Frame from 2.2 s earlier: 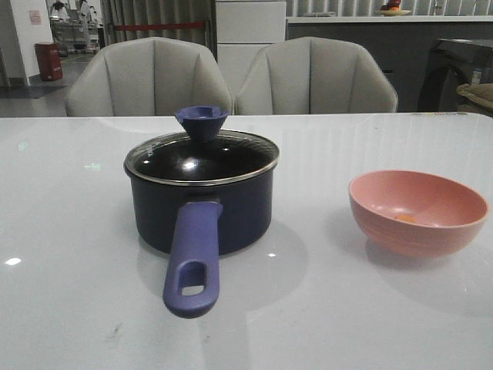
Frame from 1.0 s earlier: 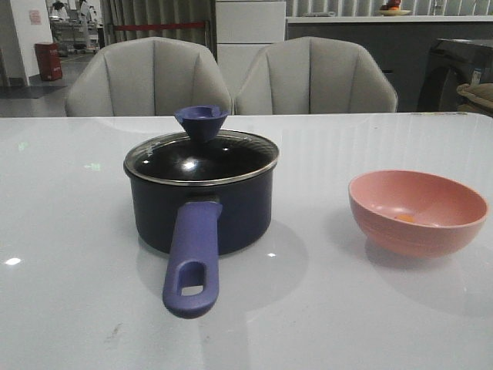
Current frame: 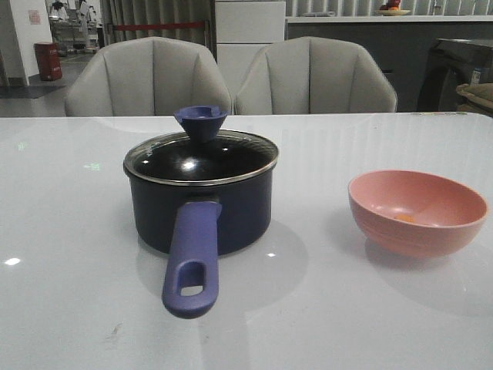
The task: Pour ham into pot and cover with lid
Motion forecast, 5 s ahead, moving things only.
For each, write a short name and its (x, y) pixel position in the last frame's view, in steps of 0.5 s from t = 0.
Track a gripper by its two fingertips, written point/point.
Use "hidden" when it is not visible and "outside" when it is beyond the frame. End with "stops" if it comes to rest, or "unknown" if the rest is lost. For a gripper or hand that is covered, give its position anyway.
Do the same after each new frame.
glass lid with purple knob: (201, 152) (201, 152) (201, 152) (201, 152) (201, 152) (201, 152) (201, 152) (201, 152) (201, 152) (202, 150) (204, 138)
left gripper: outside outside outside outside outside (167, 69)/(239, 76) (167, 100)/(235, 108) (166, 117)/(233, 126) (172, 125)/(233, 132) (178, 129)/(234, 136) (180, 116)/(236, 122)

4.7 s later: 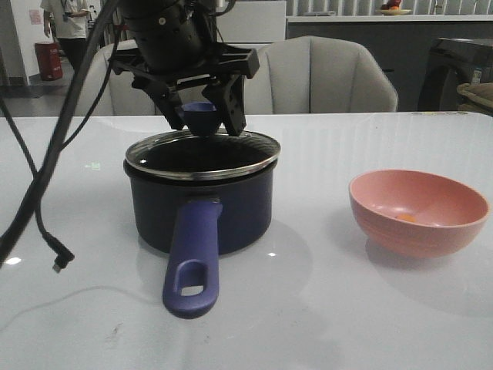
glass lid with purple knob: (203, 148) (205, 133) (154, 101) (57, 130) (0, 176) (2, 228) (4, 232) (1, 180) (0, 208) (7, 238) (8, 238)
left gripper: (179, 126)/(235, 133) (180, 110)/(236, 116) (127, 79)/(187, 81) (47, 107)/(73, 111) (0, 152)/(9, 157) (0, 204)/(23, 209) (0, 206)/(29, 212) (0, 150)/(15, 156) (0, 178)/(17, 183) (0, 211)/(31, 217) (0, 218)/(34, 226)

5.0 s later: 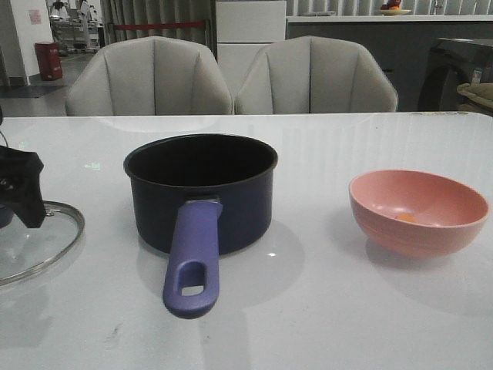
pink bowl: (418, 213) (418, 213) (418, 213) (418, 213) (418, 213) (418, 213) (418, 213) (418, 213) (414, 206) (408, 197) (381, 148)
orange ham slices: (410, 223) (410, 223) (410, 223) (410, 223) (410, 223) (410, 223) (410, 223) (410, 223) (407, 217) (404, 209) (380, 164)
right gripper: outside outside outside outside outside outside outside (478, 160)/(491, 173) (466, 172)/(482, 184) (450, 188)/(468, 197) (417, 152)/(437, 160)

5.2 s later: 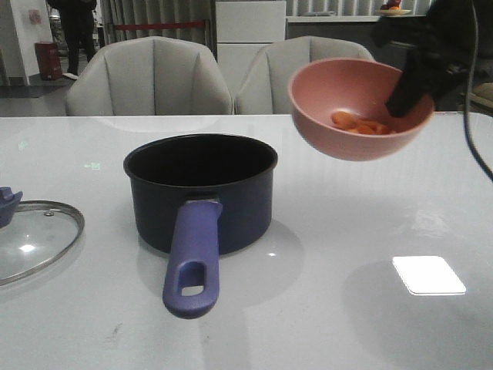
pink bowl: (360, 109) (250, 75) (243, 59) (220, 52) (218, 53) (218, 55) (209, 50) (205, 42) (199, 38) (215, 21) (332, 25)
orange ham slices: (361, 128) (253, 99) (247, 86) (230, 88) (227, 94) (226, 93) (217, 90) hidden hidden hidden hidden
right gripper: (395, 112)/(415, 121) (291, 79)/(312, 86) (283, 60)/(303, 63) (253, 41)/(273, 38) (240, 34)/(259, 29) (238, 53)/(255, 46) (229, 66)/(247, 56) (225, 68)/(244, 61) (219, 73)/(239, 68) (233, 29)/(253, 25) (364, 15)/(385, 15)

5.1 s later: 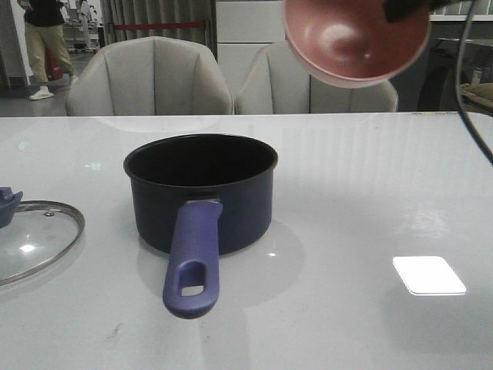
pink bowl: (357, 27) (437, 127) (452, 191) (453, 214) stops
right gripper: (391, 15)/(412, 15) (481, 132)/(491, 139) (489, 192)/(491, 200) (474, 176)/(491, 187) (476, 85)/(491, 94) (477, 12)/(491, 22) outside outside outside outside outside

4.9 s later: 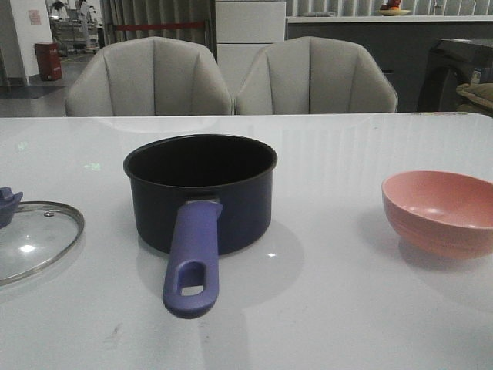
glass lid with purple knob: (8, 238) (8, 238) (8, 238) (8, 238) (8, 238) (7, 238) (8, 220) (12, 174) (77, 94) (174, 120) (189, 136)
left gripper: outside outside outside (0, 136)/(25, 146) (0, 175)/(25, 186) (0, 209)/(28, 220) (0, 198)/(28, 209) (1, 151)/(34, 161) (44, 74)/(103, 80) (142, 96)/(200, 106) (159, 115)/(214, 126)

